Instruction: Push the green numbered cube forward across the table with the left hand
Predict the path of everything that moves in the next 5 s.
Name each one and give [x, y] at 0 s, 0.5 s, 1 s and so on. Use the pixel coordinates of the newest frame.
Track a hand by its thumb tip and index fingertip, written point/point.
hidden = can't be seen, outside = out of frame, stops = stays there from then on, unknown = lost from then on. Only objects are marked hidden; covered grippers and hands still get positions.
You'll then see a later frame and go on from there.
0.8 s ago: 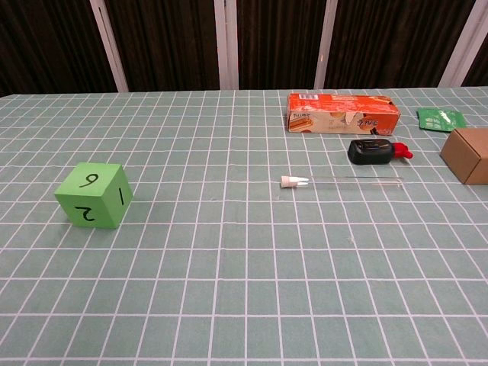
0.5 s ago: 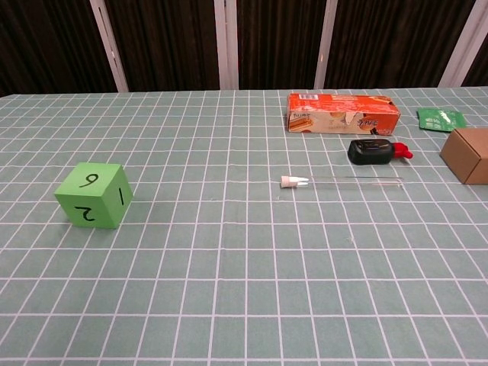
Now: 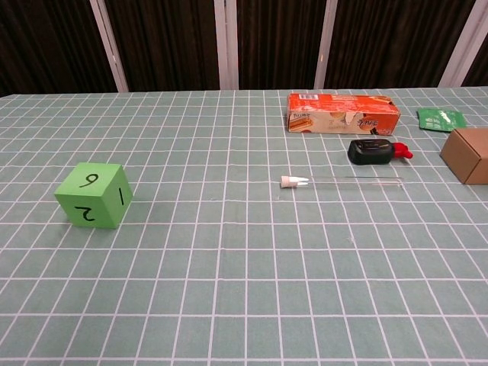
green numbered cube: [95, 195] [95, 195] [95, 195] [95, 195] [95, 195] [95, 195] [102, 196] [121, 194] [136, 188] [146, 181] [155, 181]
robot hand: outside outside [0, 212]/[11, 178] [0, 214]/[34, 182] [6, 216]/[48, 184] [13, 225]/[56, 194] [30, 236]/[72, 205] [56, 242]/[98, 209] [83, 233]/[123, 201] [104, 218]/[140, 186] [133, 218]/[163, 188]

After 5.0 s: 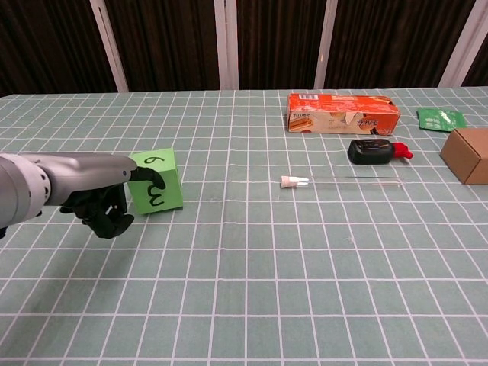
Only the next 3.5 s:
green numbered cube: [155, 181] [159, 178] [162, 173] [156, 169] [141, 165] [136, 164] stops
robot hand: [133, 218]/[163, 188] [143, 208]/[172, 178] [156, 191]/[179, 161] [159, 184]/[179, 156] [145, 176]/[162, 148] [143, 169]/[159, 140] [157, 117]/[181, 79] outside

